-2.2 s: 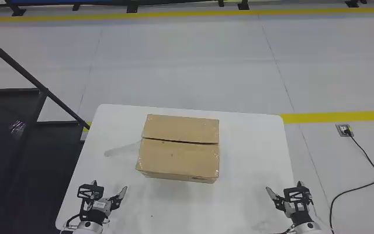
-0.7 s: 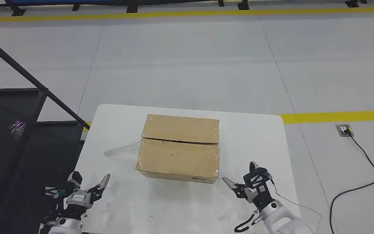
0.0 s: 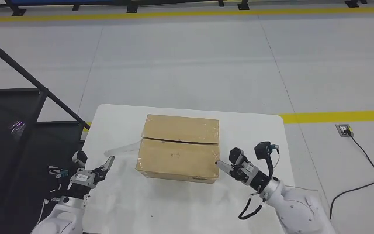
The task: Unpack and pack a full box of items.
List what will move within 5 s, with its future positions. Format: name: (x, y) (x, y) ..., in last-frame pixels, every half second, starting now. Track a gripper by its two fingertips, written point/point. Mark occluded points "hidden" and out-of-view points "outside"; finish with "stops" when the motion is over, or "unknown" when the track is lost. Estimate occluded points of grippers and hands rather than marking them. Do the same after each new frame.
robot's left gripper: (79, 152)/(115, 157) (83, 150)/(117, 154) (92, 148)/(116, 147) (97, 147)/(121, 148) (113, 153)/(135, 166) (119, 166)/(141, 185) (121, 167)/(143, 186) (122, 169)/(145, 188) (123, 171)/(146, 189) stops
robot's right gripper: (216, 164)/(232, 152) (216, 158)/(231, 149) (213, 150)/(221, 145) (228, 163)/(217, 153) (219, 200)/(212, 183) (205, 206)/(202, 188) (213, 174)/(203, 166) (206, 144)/(203, 155) (202, 119)/(202, 129) (199, 96)/(211, 107) (197, 94)/(210, 106)

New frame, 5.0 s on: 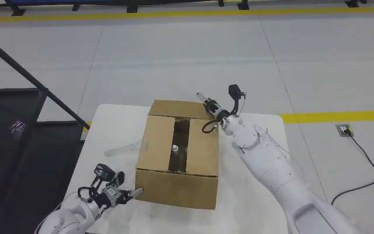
robot's left gripper: (121, 173)/(144, 190) (111, 165)/(134, 181) (105, 166)/(128, 182) (107, 168)/(130, 185) (113, 160)/(139, 179) (120, 148)/(147, 164) (105, 152)/(132, 161) (90, 158)/(118, 164) (90, 161)/(118, 164) (72, 147)/(104, 152) (99, 131)/(128, 148)
robot's right gripper: (197, 94)/(210, 106) (170, 118)/(180, 128) (161, 126)/(178, 136) (166, 115)/(174, 131) (160, 110)/(163, 128) (143, 116)/(147, 132) (146, 120)/(148, 132) (168, 133)/(165, 134) (179, 145)/(179, 137) (185, 160)/(183, 145) (205, 172)/(199, 147)

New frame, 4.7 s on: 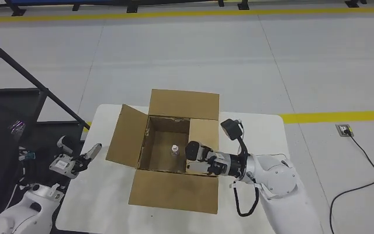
robot's left gripper: (69, 137)/(102, 146) (130, 135)/(154, 154) (171, 149)/(189, 164) (185, 155)/(201, 167) (191, 152)/(206, 165) (202, 143)/(220, 162) (220, 150)/(241, 173) (226, 155)/(246, 177) (221, 146)/(242, 173) (164, 126)/(186, 151) (93, 130)/(110, 146)
robot's right gripper: (189, 168)/(187, 148) (216, 179)/(207, 151) (239, 185)/(227, 159) (247, 187)/(234, 161) (253, 188)/(238, 162) (298, 178)/(273, 154) (317, 189)/(290, 165) (317, 182)/(291, 161) (293, 168)/(283, 146) (232, 149)/(246, 128) (182, 158)/(204, 132)

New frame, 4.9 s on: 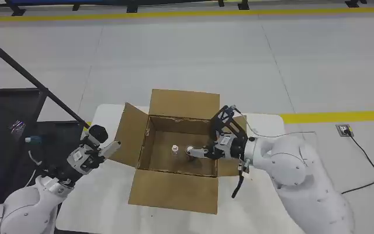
small metal can: (191, 153) (191, 153) (191, 149) (191, 145) (196, 139) (239, 135) (267, 143) (266, 158) (264, 162) stops
robot's left gripper: (102, 127)/(120, 144) (78, 141)/(93, 154) (77, 143)/(92, 154) (77, 143)/(92, 154) (77, 143)/(92, 154) (77, 143)/(92, 154) (77, 143)/(92, 154) (77, 143)/(92, 154) (77, 143)/(92, 154) (78, 143)/(93, 154) (82, 147)/(97, 155)
robot's right gripper: (189, 154)/(211, 129) (174, 162)/(197, 138) (179, 160)/(200, 139) (185, 154)/(192, 148) (190, 141)/(199, 135) (249, 122)/(261, 118) (267, 143)/(277, 142) (262, 155)/(272, 154) (257, 159)/(273, 159) (259, 142)/(294, 142) (212, 130)/(247, 113)

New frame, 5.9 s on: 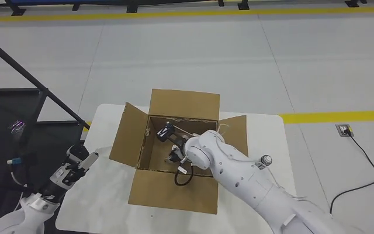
small clear bottle with white cap: (175, 152) (175, 152) (171, 144) (206, 130) (269, 144) (266, 171) (262, 178) stops
robot's right gripper: (164, 162)/(187, 139) (170, 154)/(178, 146) (166, 144)/(171, 140) (204, 129)/(211, 125) (270, 142)/(277, 141) (264, 170)/(270, 170) (261, 176)/(268, 177) (249, 175)/(275, 175) (258, 149)/(290, 149) (224, 144)/(248, 142) (220, 137)/(246, 135)

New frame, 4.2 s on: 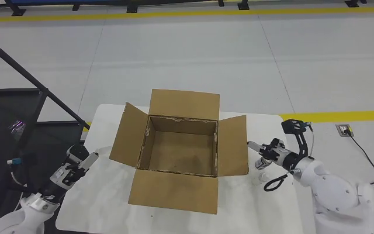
small clear bottle with white cap: (260, 179) (260, 179) (260, 179) (260, 179) (260, 179) (260, 179) (260, 179) (261, 179) (242, 165) (218, 147) (199, 133)
robot's left gripper: (82, 147)/(97, 155) (82, 147)/(97, 155) (82, 147)/(97, 155) (82, 147)/(97, 155) (82, 147)/(97, 155) (82, 147)/(97, 155) (82, 147)/(97, 155) (82, 147)/(97, 155) (82, 147)/(97, 155) (71, 152)/(86, 157) (71, 153)/(86, 158)
robot's right gripper: (247, 143)/(273, 144) (215, 143)/(240, 139) (233, 138)/(261, 136) (243, 142)/(272, 139) (247, 143)/(275, 141) (259, 172)/(292, 164) (248, 186)/(279, 176) (259, 178)/(266, 176) (275, 160)/(282, 159) (250, 131)/(258, 129) (189, 134)/(195, 130)

